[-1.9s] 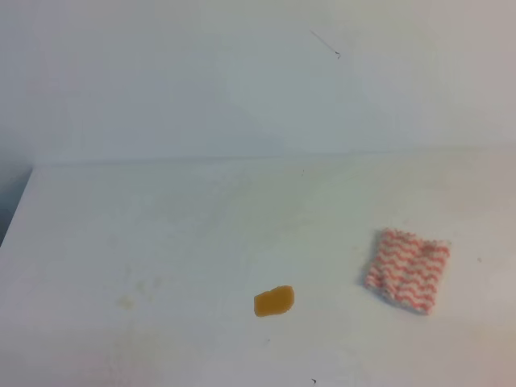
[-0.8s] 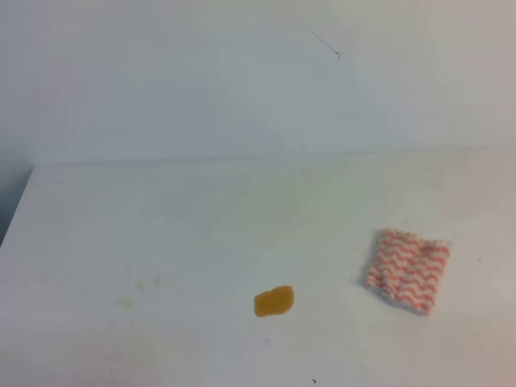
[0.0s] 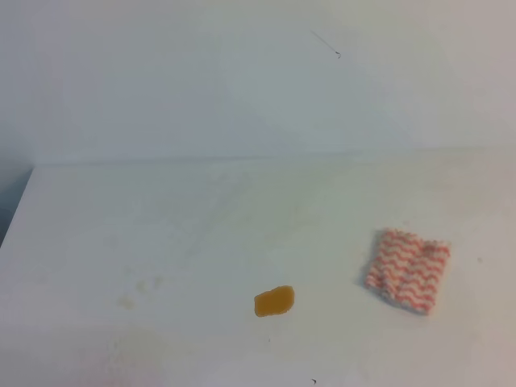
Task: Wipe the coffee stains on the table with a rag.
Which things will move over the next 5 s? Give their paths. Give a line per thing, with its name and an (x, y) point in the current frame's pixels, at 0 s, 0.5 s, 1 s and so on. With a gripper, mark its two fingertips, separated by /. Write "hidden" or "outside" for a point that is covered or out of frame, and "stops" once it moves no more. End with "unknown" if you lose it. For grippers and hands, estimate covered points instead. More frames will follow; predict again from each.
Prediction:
pink and white zigzag rag: (408, 271) (408, 271) (408, 271) (408, 271) (408, 271) (408, 271) (406, 274) (365, 270) (268, 296) (270, 307) (331, 282)
black robot gripper: outside outside outside (514, 205)/(514, 219) (437, 224)/(441, 237) (378, 250)/(395, 268) (365, 264)/(388, 282) (331, 256)/(351, 277) (245, 299)/(262, 308) (237, 325)/(262, 324) (288, 292)/(318, 298)

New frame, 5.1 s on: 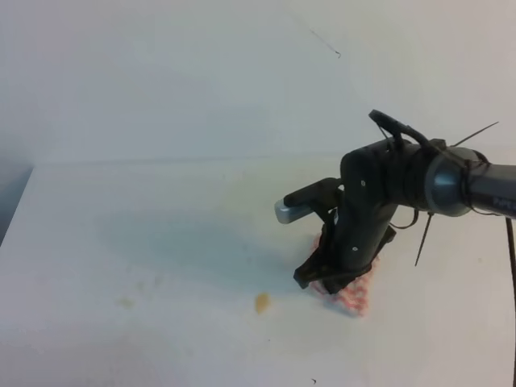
pink and white zigzag rag: (345, 276) (329, 272) (313, 268) (367, 250) (368, 293) stops
black robot gripper: (300, 282)/(331, 290) (288, 281)/(318, 286) (276, 279)/(306, 281) (339, 260)/(363, 260) (356, 268)/(373, 277) (385, 179)/(395, 196) (415, 126)/(420, 147) (438, 126)/(443, 148) outside outside outside

